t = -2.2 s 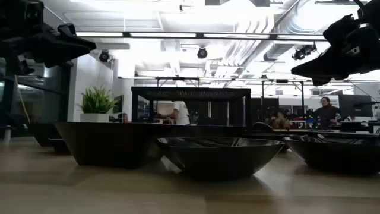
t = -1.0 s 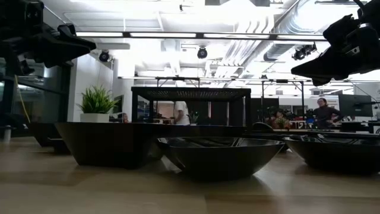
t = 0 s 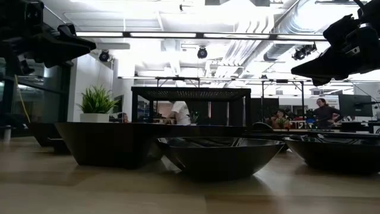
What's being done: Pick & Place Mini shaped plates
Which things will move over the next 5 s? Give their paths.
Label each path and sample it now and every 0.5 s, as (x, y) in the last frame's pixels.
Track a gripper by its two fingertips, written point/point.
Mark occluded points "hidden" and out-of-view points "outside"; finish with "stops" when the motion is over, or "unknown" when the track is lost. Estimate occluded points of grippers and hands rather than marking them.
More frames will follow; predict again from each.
robot's right gripper: (292, 72)/(292, 72) (292, 72)/(292, 72) (287, 70)/(287, 70) (294, 39)/(294, 39) (321, 59)/(321, 59) (378, 72)/(378, 72) outside outside outside outside outside

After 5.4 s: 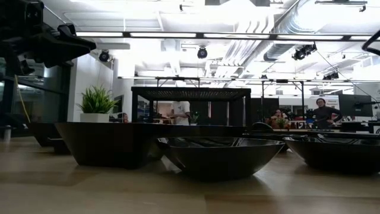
small black square dish: hidden hidden hidden hidden (373, 71) (325, 56) (271, 42) (238, 45) (225, 63) (225, 76) (227, 78)
robot's right gripper: outside outside outside outside outside (341, 46)/(341, 46) (284, 39)/(284, 39) (246, 41)/(246, 41) (236, 68)/(236, 68) (237, 77)/(237, 77) (239, 79)/(239, 79)

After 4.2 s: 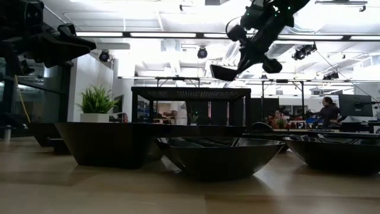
small black square dish: (223, 73) (227, 78) (227, 79) (227, 80) (227, 81) stops
robot's right gripper: (236, 75)/(236, 75) (238, 78)/(238, 78) (239, 79)/(240, 79) (240, 80)/(241, 80) (239, 80)/(239, 80) (239, 84)/(240, 84) (236, 82)/(239, 83) (243, 71)/(248, 76) (290, 51)/(295, 55) (319, 47)/(323, 51) (318, 66)/(321, 73)

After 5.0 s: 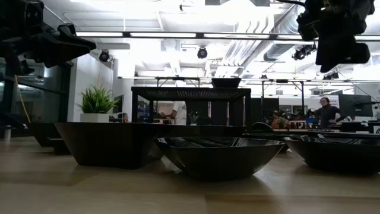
small black square dish: (216, 136) (216, 136) (216, 136) (216, 136) (216, 136) (216, 136) (216, 136) (216, 136) (217, 136) (219, 125) (210, 73)
robot's right gripper: (318, 66)/(321, 73) (306, 66)/(309, 75) (308, 85)/(309, 93) (261, 66)/(253, 71) (220, 91)/(219, 96) (229, 115)/(235, 119) (223, 125)/(229, 129) (219, 130)/(225, 134) (224, 132)/(224, 132) (224, 124)/(224, 125) (221, 67)/(221, 67)

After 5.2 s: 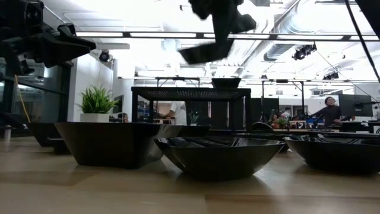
small black square dish: (206, 53) (218, 36) (224, 54) (224, 64) (224, 68) (225, 69) (225, 68) (224, 71) stops
robot's right gripper: (221, 44)/(221, 44) (232, 30)/(232, 30) (236, 49)/(236, 49) (238, 65)/(238, 65) (235, 65)/(235, 65) (236, 66)/(236, 66) (237, 65)/(237, 65) (235, 69)/(235, 69) stops

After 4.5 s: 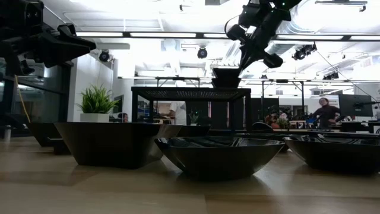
small black square dish: (227, 74) (226, 73) (225, 72) (224, 73) (224, 76) (224, 80) stops
robot's right gripper: (238, 71)/(238, 71) (235, 70)/(235, 70) (235, 70)/(235, 70) (233, 68)/(236, 71) (230, 64)/(236, 70) (232, 55)/(238, 61) (219, 35)/(225, 41) outside (217, 51)/(225, 65) (218, 70)/(219, 82) (178, 46)/(160, 54)

